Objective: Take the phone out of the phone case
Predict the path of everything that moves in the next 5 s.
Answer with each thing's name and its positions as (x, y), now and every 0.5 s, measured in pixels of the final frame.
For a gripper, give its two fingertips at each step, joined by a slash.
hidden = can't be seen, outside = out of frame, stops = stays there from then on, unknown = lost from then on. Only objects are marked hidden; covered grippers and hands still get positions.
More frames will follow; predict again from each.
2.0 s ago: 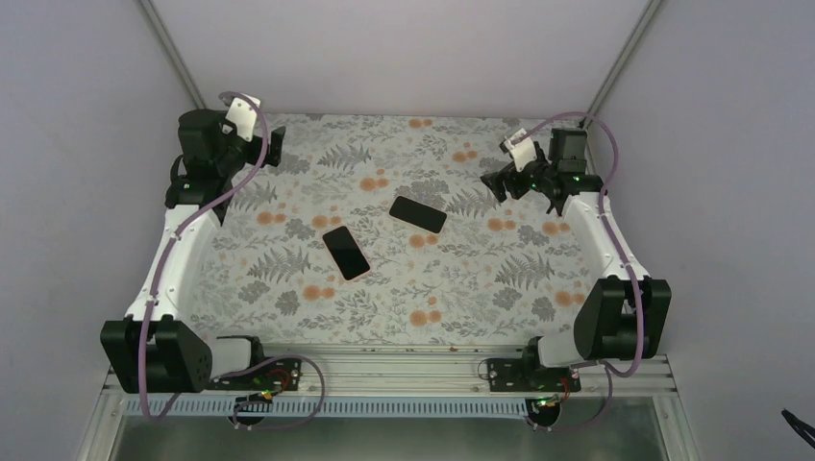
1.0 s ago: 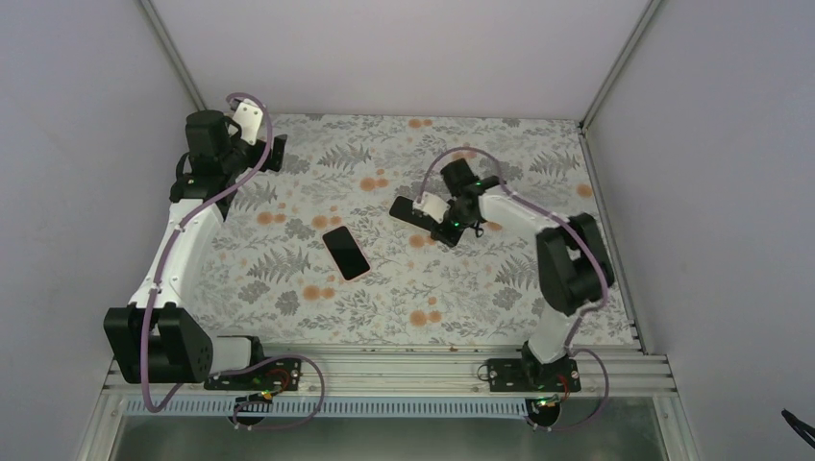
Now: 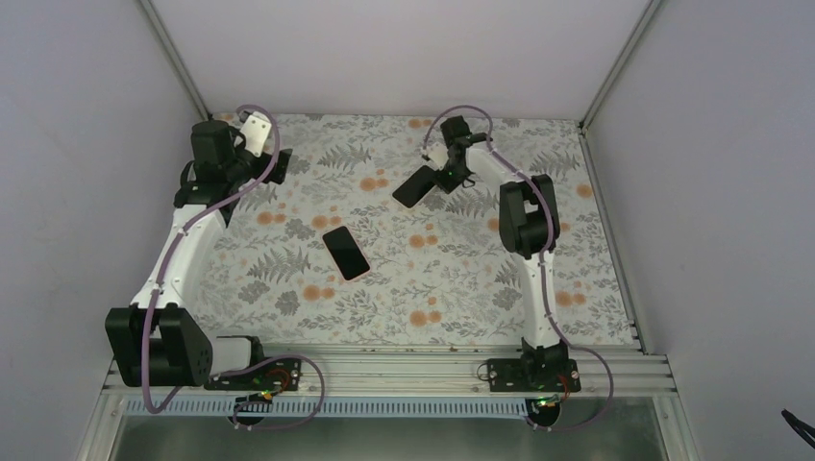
black phone in cream case: (415, 186) (416, 186) (400, 210) (390, 239) (391, 239) (402, 233) (413, 228) stops
robot's left gripper: (249, 133)/(290, 151) (256, 143)/(294, 160) (256, 145)/(295, 162) (255, 149)/(294, 167) (254, 150)/(292, 168) (256, 157)/(294, 174) (258, 157)/(296, 176) (258, 159)/(295, 178) stops
robot's right gripper: (444, 185)/(444, 185) (434, 166)/(435, 166) (399, 192)/(400, 192) (377, 198)/(378, 197) (372, 240)/(372, 240) (412, 255)/(413, 254) (414, 240)/(421, 204) (424, 238)/(422, 204) (418, 237)/(417, 205) (412, 234)/(412, 205) (417, 250)/(421, 222)

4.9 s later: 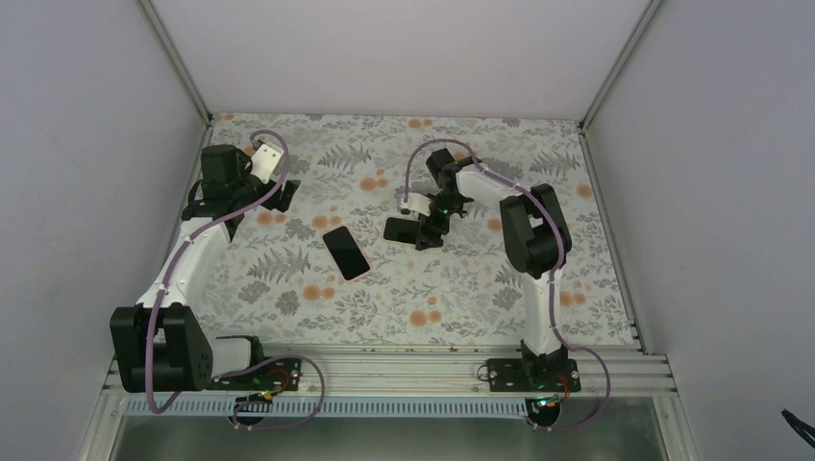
black phone in cream case: (411, 232) (409, 233) (401, 219) (392, 204) (383, 207) (370, 209) (362, 211) stops
robot's left gripper: (262, 162)/(298, 183) (265, 163)/(300, 183) (318, 169)/(336, 190) (345, 190)/(356, 198) (355, 195)/(363, 198) (361, 199)/(365, 200) (349, 196)/(357, 199) (305, 172)/(322, 181) (293, 178)/(310, 185) stops
robot's right gripper: (417, 249)/(420, 222) (416, 250)/(420, 224) (416, 246)/(422, 220) (391, 217)/(398, 189) (377, 211)/(383, 183) (372, 207)/(377, 182) (379, 222)/(386, 189) (364, 223)/(363, 187) (362, 231)/(360, 199) (372, 223)/(373, 192) (371, 219)/(371, 197)

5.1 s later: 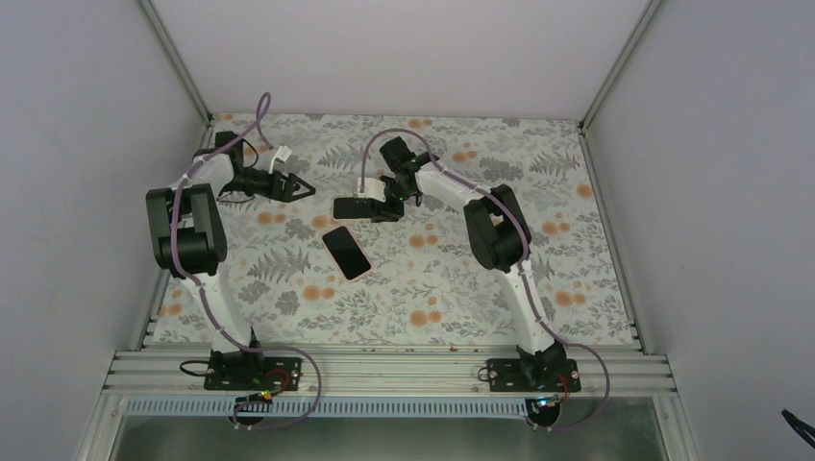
black phone in cream case: (362, 208) (362, 208) (363, 209) (363, 208) (363, 208) (363, 207) (364, 207) (373, 220) stops
robot's right gripper: (375, 221)/(375, 202) (372, 217)/(374, 184) (364, 227)/(364, 196) (362, 226)/(363, 195) (363, 226)/(363, 195) (363, 225)/(362, 193) (363, 218)/(362, 186) (368, 230)/(366, 202) (365, 224)/(375, 199) (372, 232)/(388, 208) (368, 238)/(384, 212)

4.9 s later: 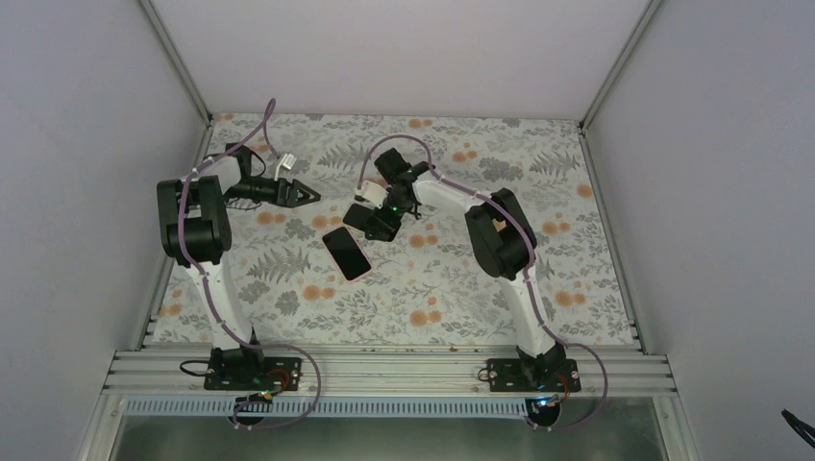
black phone in cream case: (371, 220) (371, 220) (373, 222) (364, 212) (343, 203) (344, 207) (363, 199) (374, 205) stops
robot's left gripper: (309, 196)/(319, 197) (308, 196)/(319, 198) (317, 194)/(327, 197) (328, 192)/(338, 194) (337, 196)/(344, 197) (340, 198)/(341, 198) (357, 191)/(357, 194) (373, 201)/(373, 204) stops
robot's right gripper: (368, 238)/(383, 213) (369, 238)/(383, 213) (372, 235)/(384, 212) (360, 221)/(372, 197) (341, 212)/(353, 186) (343, 222)/(357, 190) (408, 190)/(419, 160) (406, 216)/(410, 194) stops

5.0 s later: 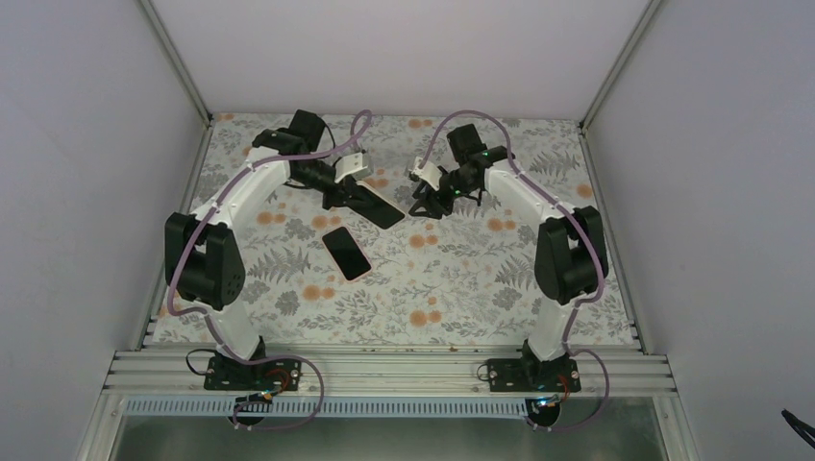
black phone in cream case: (376, 206) (377, 210) (377, 209) (376, 205) (374, 200) (374, 205) (375, 217) (375, 216) (374, 212) (371, 208) (360, 219)
robot's left gripper: (372, 199)/(372, 202) (373, 203)/(373, 206) (374, 201)/(374, 204) (373, 199)/(373, 203) (371, 196)/(372, 200) (370, 201)/(370, 205) (372, 209)/(372, 213) (372, 208)/(372, 212) (371, 206)/(370, 210) (371, 203)/(370, 207) (363, 212)/(362, 216)
robot's right gripper: (411, 213)/(416, 197) (415, 225)/(418, 205) (409, 223)/(411, 203) (408, 215)/(412, 197) (407, 209)/(411, 192) (409, 198)/(413, 180) (413, 200)/(417, 179) (407, 228)/(408, 207) (406, 220)/(408, 201) (402, 214)/(406, 195) (382, 232)/(384, 214)

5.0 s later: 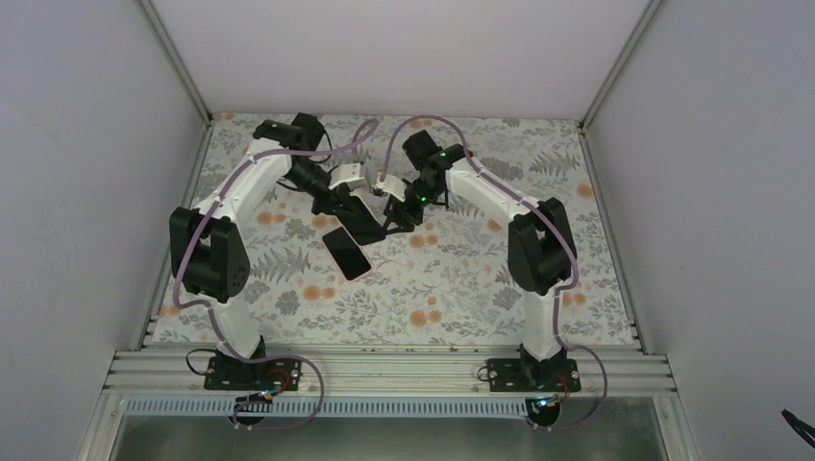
black phone in cream case: (359, 220) (353, 213) (340, 213) (342, 201) (390, 124) (403, 77) (401, 81) (400, 82) (400, 79) (397, 74) (393, 69)
robot's left gripper: (362, 213)/(362, 216) (354, 205)/(353, 208) (342, 204)/(342, 207) (339, 174)/(341, 202) (315, 103)/(338, 148) (377, 99)/(406, 136) (377, 77)/(411, 110) (383, 82)/(415, 116) (382, 84)/(415, 117) (364, 88)/(400, 116) (359, 85)/(397, 108)
robot's right gripper: (381, 233)/(384, 215) (367, 219)/(369, 199) (352, 218)/(351, 201) (346, 222)/(346, 220) (405, 135)/(406, 134) (414, 93)/(416, 92) (411, 98)/(413, 98) (410, 99)/(412, 99) (410, 98)/(411, 98) (406, 95)/(408, 94) (398, 90)/(400, 90)

